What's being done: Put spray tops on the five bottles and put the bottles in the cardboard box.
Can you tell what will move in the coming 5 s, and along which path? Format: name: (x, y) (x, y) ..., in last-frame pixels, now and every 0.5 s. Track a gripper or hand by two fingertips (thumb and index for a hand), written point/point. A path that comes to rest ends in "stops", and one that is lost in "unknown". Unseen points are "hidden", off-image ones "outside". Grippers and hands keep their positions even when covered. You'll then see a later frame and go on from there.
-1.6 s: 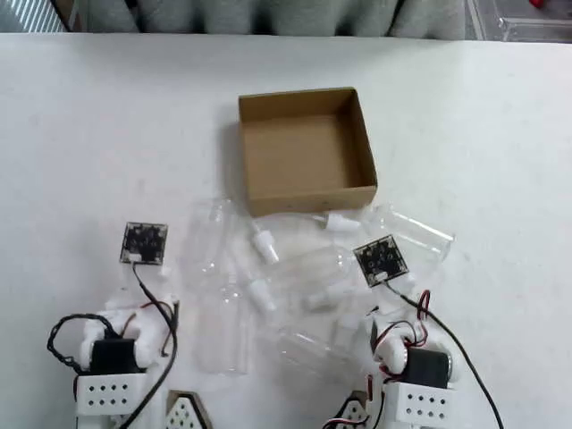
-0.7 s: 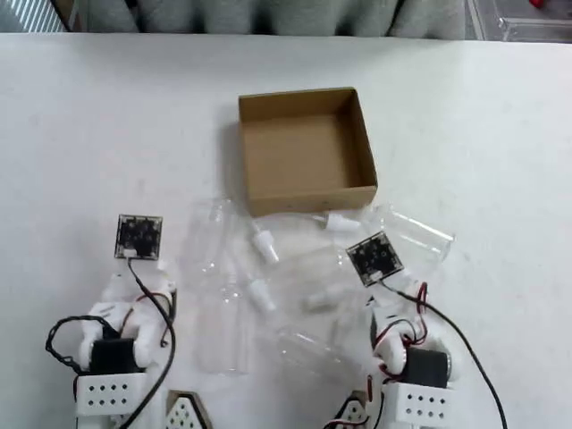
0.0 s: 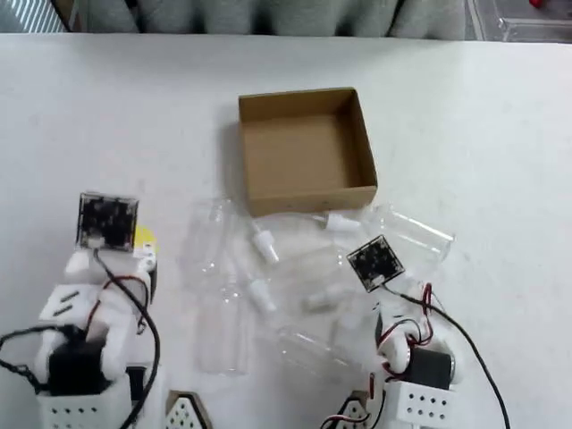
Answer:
clear plastic bottle: (210, 240) (210, 240) (210, 240) (187, 225) (164, 211) (153, 204) (150, 200) (152, 204) (153, 204) (166, 222) (167, 240)
left gripper: (125, 229)/(141, 227) (164, 244)/(181, 249) (204, 259)/(220, 271) (178, 242)/(195, 250) (152, 226)/(169, 229) (144, 211)/(163, 207) (148, 198)/(170, 185) (143, 205)/(186, 166) (142, 206)/(174, 168) (145, 216)/(174, 187) (147, 225)/(188, 216)

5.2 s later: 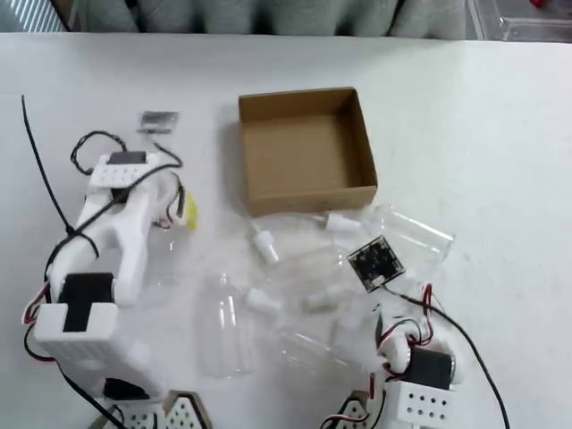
clear plastic bottle: (163, 244) (168, 244) (179, 245) (173, 242) (176, 241) (179, 239) (176, 238) (157, 234) (136, 230) (131, 230) (130, 230)
left gripper: (147, 226)/(194, 228) (152, 223)/(210, 232) (157, 229)/(216, 239) (156, 227)/(206, 233) (157, 226)/(214, 229) (158, 224)/(222, 226) (156, 222)/(217, 225) (139, 219)/(188, 222) (115, 219)/(161, 216) (109, 222)/(154, 217) (108, 223)/(153, 218)
right gripper: (377, 308)/(388, 303) (377, 308)/(388, 303) (377, 308)/(388, 303) (377, 308)/(388, 303) (377, 308)/(388, 303) (377, 308)/(388, 303) (377, 308)/(388, 303) (381, 305)/(391, 299) (388, 286)/(402, 278) (362, 259)/(382, 247) (296, 253)/(320, 236)

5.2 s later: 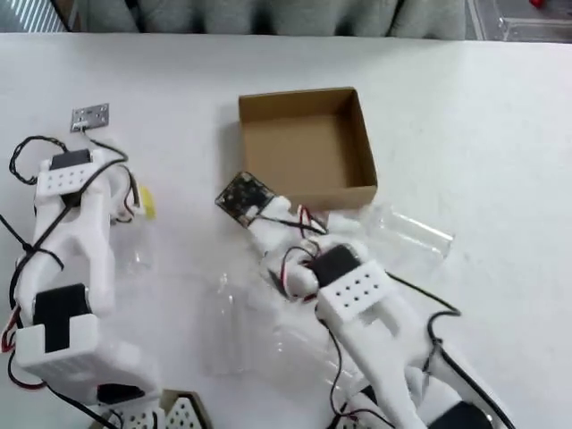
white spray top: (263, 241) (292, 232) (321, 222) (355, 222) (409, 261) (463, 299) (472, 315) (472, 317) (470, 318) hidden hidden
right gripper: (265, 256)/(290, 235) (294, 243)/(315, 227) (322, 231)/(340, 218) (354, 230)/(370, 220) (405, 269)/(421, 259) (456, 309)/(472, 298) (478, 327)/(506, 320) (486, 325)/(517, 326) (480, 321)/(511, 330) (475, 314)/(506, 324) (471, 307)/(503, 316)

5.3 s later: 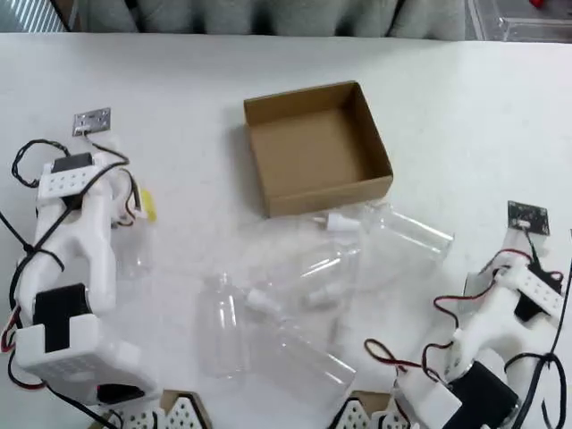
clear plastic bottle: (132, 234) (132, 234) (132, 234) (132, 234) (146, 218) (170, 192) (225, 179) (239, 195) (233, 207) (228, 220) (228, 220)
white spray top: hidden hidden hidden hidden hidden hidden hidden (477, 86) (385, 87) (292, 88) (276, 104)
left gripper: (110, 226)/(155, 221) (110, 226)/(155, 221) (110, 226)/(155, 221) (110, 226)/(155, 221) (124, 210)/(170, 207) (147, 182)/(196, 185) (204, 161)/(260, 173) (225, 164)/(273, 181) (221, 174)/(269, 192) (216, 184)/(265, 203) (217, 184)/(265, 203)
right gripper: (468, 302)/(500, 311) (465, 299)/(494, 309) (461, 296)/(488, 308) (457, 298)/(478, 307) (469, 281)/(488, 288) (490, 250)/(511, 256) (477, 195)/(507, 197) (459, 80)/(495, 79) (368, 83)/(408, 76) (278, 86)/(322, 72) (262, 103)/(299, 88)

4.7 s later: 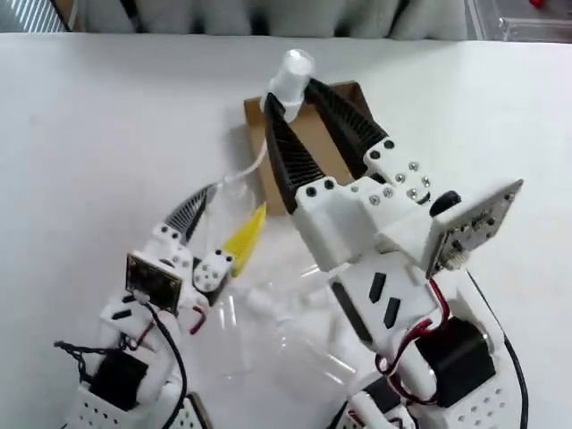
white spray top: (284, 95) (268, 118) (248, 153) (240, 167) (234, 170) (233, 173) (236, 174) (236, 174) (237, 174) (237, 174) (219, 167)
brown cardboard box: (316, 148) (316, 148) (316, 148) (316, 148) (316, 148) (316, 148) (316, 148) (315, 148) (310, 148) (304, 158) (304, 159)
left gripper: (216, 184)/(265, 203) (217, 184)/(265, 203) (216, 184)/(265, 204) (217, 184)/(266, 204) (216, 184)/(265, 204) (218, 186)/(266, 205) (220, 188)/(268, 206) (220, 188)/(268, 205) (222, 187)/(270, 204) (220, 187)/(270, 204) (204, 178)/(254, 193)
right gripper: (270, 93)/(309, 80) (260, 112)/(294, 96) (256, 134)/(283, 115) (269, 127)/(285, 119) (262, 137)/(272, 136) (305, 144)/(315, 142) (377, 151)/(388, 149) (380, 171)/(391, 169) (371, 174)/(382, 173) (355, 185)/(366, 184) (357, 179)/(369, 177)

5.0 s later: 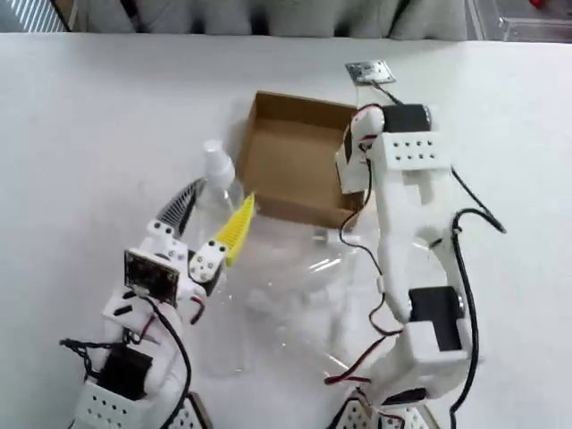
clear plastic bottle: (221, 214) (205, 188) (206, 150) (217, 164) (229, 183) (241, 196) (245, 176) (244, 133) (243, 91) (256, 92) (263, 89)
white spray top: (219, 167) (185, 131) (169, 80) (186, 84) (198, 106) (202, 131) (207, 118) (213, 79) (218, 39) (237, 45) (243, 41)
left gripper: (204, 178)/(254, 193) (183, 155)/(231, 162) (179, 121)/(224, 113) (192, 131)/(240, 128) (205, 148)/(255, 151) (215, 162)/(267, 166) (219, 143)/(270, 146) (220, 104)/(268, 102) (220, 64)/(266, 58) (236, 72)/(276, 68) (242, 70)/(282, 66)
right gripper: (357, 179)/(369, 177) (351, 203)/(365, 199) (315, 226)/(327, 220) (253, 251)/(262, 245) (229, 260)/(236, 253) (233, 257)/(240, 248) (272, 250)/(280, 242) (335, 241)/(344, 236) (398, 231)/(408, 231) stops
human hand: outside outside outside outside outside outside outside outside outside (233, 426)/(243, 406) (231, 425)/(257, 408)

